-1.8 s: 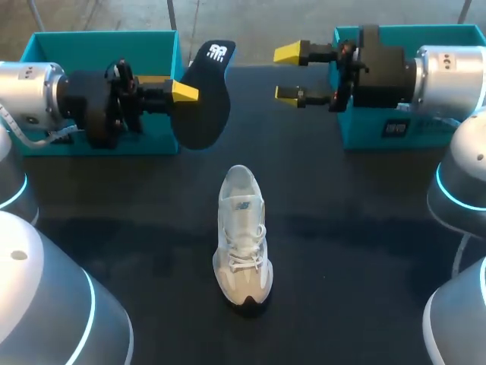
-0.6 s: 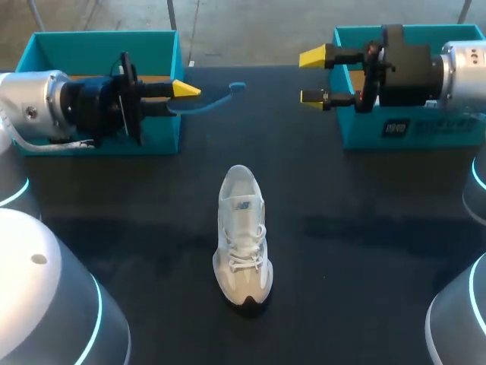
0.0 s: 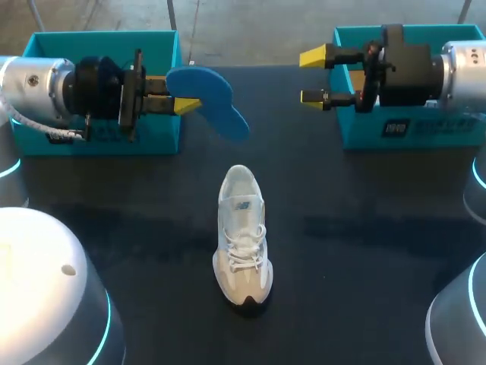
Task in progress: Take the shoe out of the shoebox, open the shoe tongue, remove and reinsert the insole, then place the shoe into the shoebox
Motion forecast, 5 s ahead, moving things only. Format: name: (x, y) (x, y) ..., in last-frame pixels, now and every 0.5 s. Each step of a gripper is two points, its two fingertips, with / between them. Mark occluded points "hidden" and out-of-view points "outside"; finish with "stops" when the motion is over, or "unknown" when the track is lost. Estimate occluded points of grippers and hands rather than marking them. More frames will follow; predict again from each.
black and blue insole: (210, 100) (209, 97) (206, 102) (204, 110) (204, 122) (204, 127) (204, 131) (209, 135) (218, 135) stops
robot's left gripper: (200, 96)/(200, 99) (201, 93)/(201, 96) (197, 96)/(196, 98) (198, 99)/(197, 100) (196, 102)/(196, 102) (198, 102)/(197, 100) (198, 108)/(198, 105) (199, 107)/(199, 105) (212, 108)/(212, 106) stops
robot's right gripper: (300, 63)/(301, 95) (300, 63)/(301, 95) (300, 64)/(301, 95) (300, 64)/(301, 95) (300, 64)/(301, 95) (300, 64)/(301, 95) (300, 64)/(301, 95) (299, 64)/(301, 95) (276, 56)/(294, 84) (259, 45)/(291, 73) (239, 36)/(285, 59)

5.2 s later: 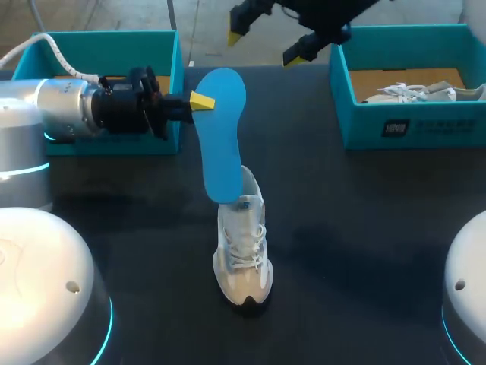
robot's right gripper: (229, 43)/(279, 61) (212, 56)/(270, 65) (191, 72)/(253, 75) (176, 83)/(236, 80) (172, 84)/(233, 79) (178, 80)/(239, 76) (214, 75)/(272, 82) (247, 74)/(300, 89) (263, 80)/(307, 105) (275, 82)/(305, 114) (280, 91)/(295, 125)

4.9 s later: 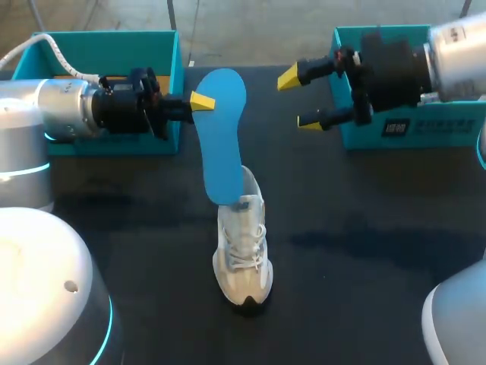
black and blue insole: (220, 133) (220, 133) (220, 133) (219, 128) (218, 117) (215, 97) (211, 93) (208, 92) (207, 97) (206, 102) (207, 107)
robot's left gripper: (215, 107)/(214, 104) (215, 107)/(214, 104) (215, 107)/(214, 104) (216, 109)/(216, 107) (211, 97)/(211, 96) (210, 91)/(210, 91) (205, 91)/(205, 93) (203, 91)/(203, 93) (204, 107)/(203, 110) (201, 103)/(201, 106) (200, 104)/(200, 107)
robot's right gripper: (279, 88)/(297, 121) (287, 97)/(290, 131) stops

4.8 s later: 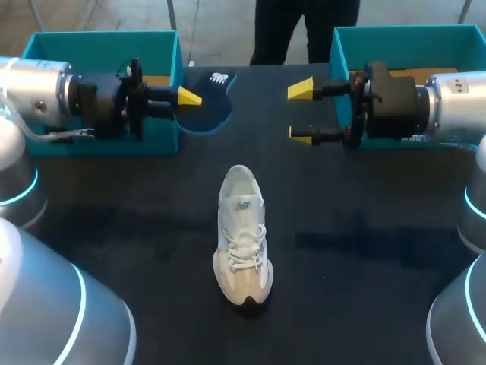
black and blue insole: (206, 105) (209, 109) (215, 112) (230, 109) (242, 106) (247, 109) (248, 110) (250, 106) (253, 101) (244, 82) (244, 82)
robot's left gripper: (201, 103)/(200, 106) (201, 110)/(201, 113) (210, 115)/(210, 117) (224, 112)/(224, 115) (236, 108)/(236, 111) (242, 112)/(242, 114) (242, 113)/(242, 116) (228, 109)/(228, 134) (191, 128)/(185, 163) (170, 119)/(164, 164) (170, 118)/(167, 165)
robot's right gripper: (288, 96)/(290, 131) (288, 96)/(290, 131) (275, 98)/(280, 132) (255, 99)/(260, 132) (249, 109)/(252, 127) (246, 113)/(248, 122) (247, 118)/(247, 120) (252, 117)/(252, 119) (253, 113)/(253, 114) (243, 102)/(243, 102) (243, 105)/(243, 105)

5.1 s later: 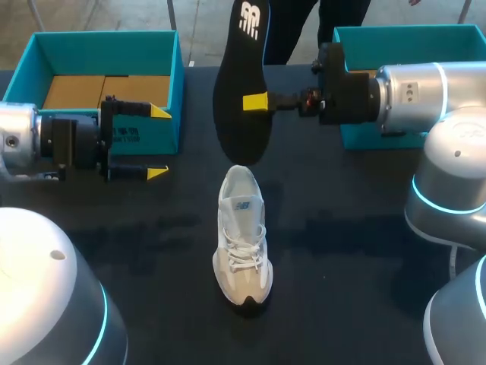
black and blue insole: (244, 83) (245, 79) (243, 74) (237, 72) (241, 82) (244, 93) (243, 101) (242, 111) (242, 116) (240, 124) (239, 133)
robot's left gripper: (170, 119)/(167, 165) (170, 119)/(167, 166) (166, 126)/(164, 172) (176, 143)/(173, 184) (187, 154)/(183, 191) (190, 157)/(185, 193) (189, 165)/(184, 200) (191, 170)/(189, 201) (195, 175)/(192, 205) (201, 180)/(199, 211) (200, 187)/(199, 218)
robot's right gripper: (243, 105)/(243, 105) (243, 104)/(243, 105) (245, 95)/(245, 95) (235, 98)/(235, 98) (239, 110)/(239, 109) (244, 125)/(244, 125) (244, 127)/(244, 127) (241, 138)/(241, 138) (241, 141)/(241, 141) (240, 151)/(240, 150) (239, 156)/(239, 156)

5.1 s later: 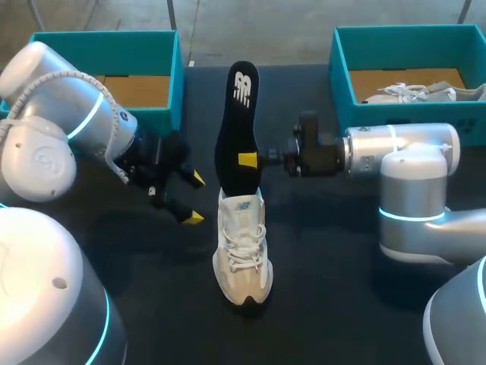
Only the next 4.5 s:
black and blue insole: (238, 135) (237, 137) (237, 142) (237, 148) (237, 154) (237, 163) (237, 171) (239, 171) (239, 170) (239, 175)
robot's right gripper: (238, 159)/(239, 158) (238, 164)/(238, 163) (237, 161)/(237, 161) (234, 163)/(234, 163) (237, 175)/(237, 174) (238, 186)/(238, 185) (240, 200)/(240, 200) (236, 192)/(237, 185) (227, 186)/(227, 184) (228, 198)/(228, 197)

